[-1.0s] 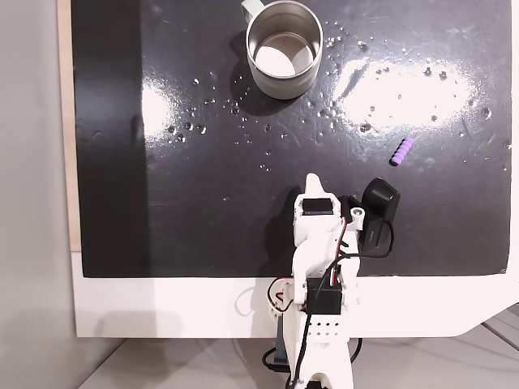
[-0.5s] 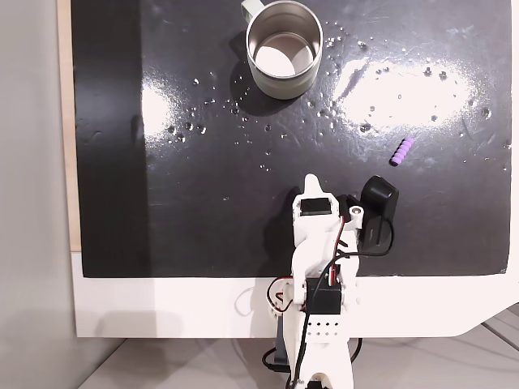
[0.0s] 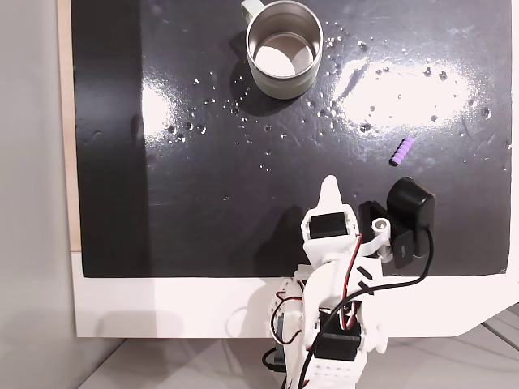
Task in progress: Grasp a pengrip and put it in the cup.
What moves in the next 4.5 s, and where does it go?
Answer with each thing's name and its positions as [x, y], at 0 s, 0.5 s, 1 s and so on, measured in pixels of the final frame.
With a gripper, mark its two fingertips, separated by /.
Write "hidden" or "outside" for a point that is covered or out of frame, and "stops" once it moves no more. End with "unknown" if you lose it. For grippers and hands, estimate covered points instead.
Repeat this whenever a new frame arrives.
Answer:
purple pen grip: [402, 151] [402, 151] hidden [402, 151] [402, 151] [403, 151] [414, 143] hidden hidden hidden
gripper: [335, 184]/[335, 184] [390, 164]/[390, 164] [416, 155]/[411, 149] [418, 154]/[400, 133] [410, 153]/[392, 134] [405, 157]/[401, 152] [416, 145]/[416, 145] [401, 100]/[401, 100] [311, 57]/[311, 57] [286, 50]/[284, 48]

